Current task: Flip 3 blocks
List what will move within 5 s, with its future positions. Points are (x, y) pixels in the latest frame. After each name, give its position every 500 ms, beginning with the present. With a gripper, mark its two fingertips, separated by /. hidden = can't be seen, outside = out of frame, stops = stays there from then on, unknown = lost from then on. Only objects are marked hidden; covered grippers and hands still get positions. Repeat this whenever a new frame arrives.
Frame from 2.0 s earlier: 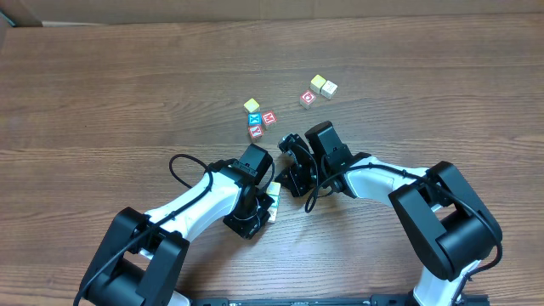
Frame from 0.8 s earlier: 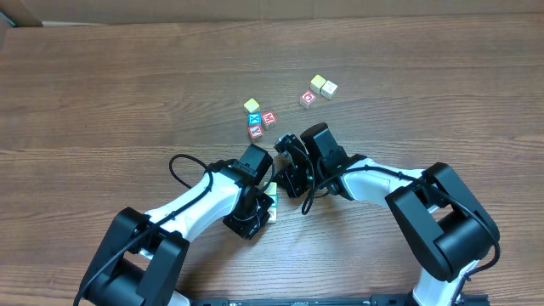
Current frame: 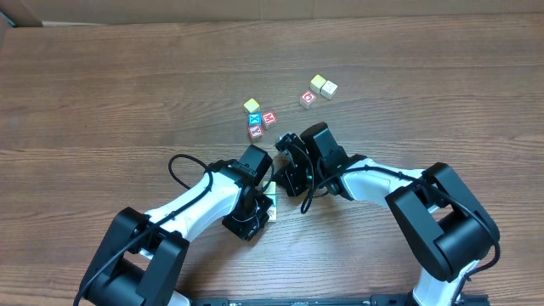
robot's left gripper: (261, 230)/(261, 229) (254, 238)/(254, 238) (221, 229)/(221, 229) (196, 164)/(198, 162) (147, 199)/(159, 194) (123, 254)/(172, 236) stops
robot's right gripper: (274, 178)/(275, 178) (303, 158)/(304, 158) (329, 150)/(331, 150) (342, 119)/(356, 116) (351, 167)/(393, 142) (372, 219)/(414, 196) (372, 220)/(415, 198) (372, 220)/(415, 198) (410, 221)/(463, 192) (385, 180)/(433, 160) (384, 176)/(428, 165)

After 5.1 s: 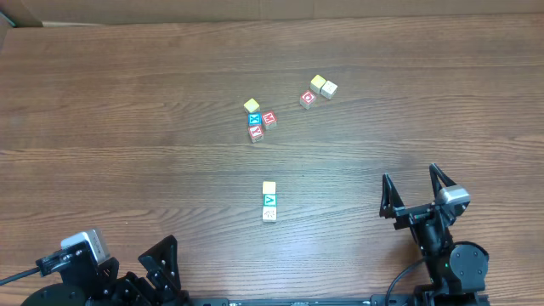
robot's left gripper: (123, 257)/(172, 239) (123, 257)/(172, 239) (123, 257)/(172, 239) (123, 258)/(172, 239) (109, 255)/(160, 234) (129, 182)/(176, 178) (155, 168)/(199, 172) (166, 178)/(209, 182) stops

